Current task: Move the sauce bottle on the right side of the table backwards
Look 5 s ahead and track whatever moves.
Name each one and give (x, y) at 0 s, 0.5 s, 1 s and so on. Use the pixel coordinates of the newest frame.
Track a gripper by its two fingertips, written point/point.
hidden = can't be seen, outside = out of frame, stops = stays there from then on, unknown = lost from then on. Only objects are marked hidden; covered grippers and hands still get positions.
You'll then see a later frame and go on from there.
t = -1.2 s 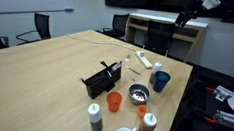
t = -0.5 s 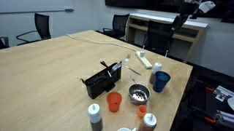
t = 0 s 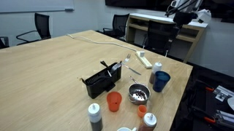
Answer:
squeeze bottle with brown sauce: (155, 73) (155, 73) (155, 73) (155, 73) (155, 73) (155, 73) (155, 73) (153, 70) (147, 60) (140, 50) (128, 47)
gripper: (172, 39)/(169, 45) (172, 39)/(169, 44) (169, 52)/(167, 57) (165, 61)/(164, 67) (163, 61)/(162, 68) (163, 63)/(162, 70) (161, 65)/(160, 72) (158, 67)/(157, 70) (157, 64)/(155, 68) (147, 48)/(144, 51) (133, 34)/(128, 36)

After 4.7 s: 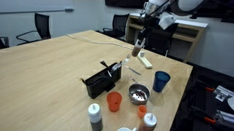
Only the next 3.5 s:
squeeze bottle with brown sauce: (138, 47) (122, 47) (108, 48) (107, 53) (105, 59) (103, 63) stops
gripper: (143, 41)/(139, 44) (126, 33)/(122, 35) (112, 46)/(107, 47) (107, 54)/(103, 56) (108, 57)/(105, 60) (107, 57)/(103, 61) (108, 57)/(102, 62) (108, 51)/(102, 56)

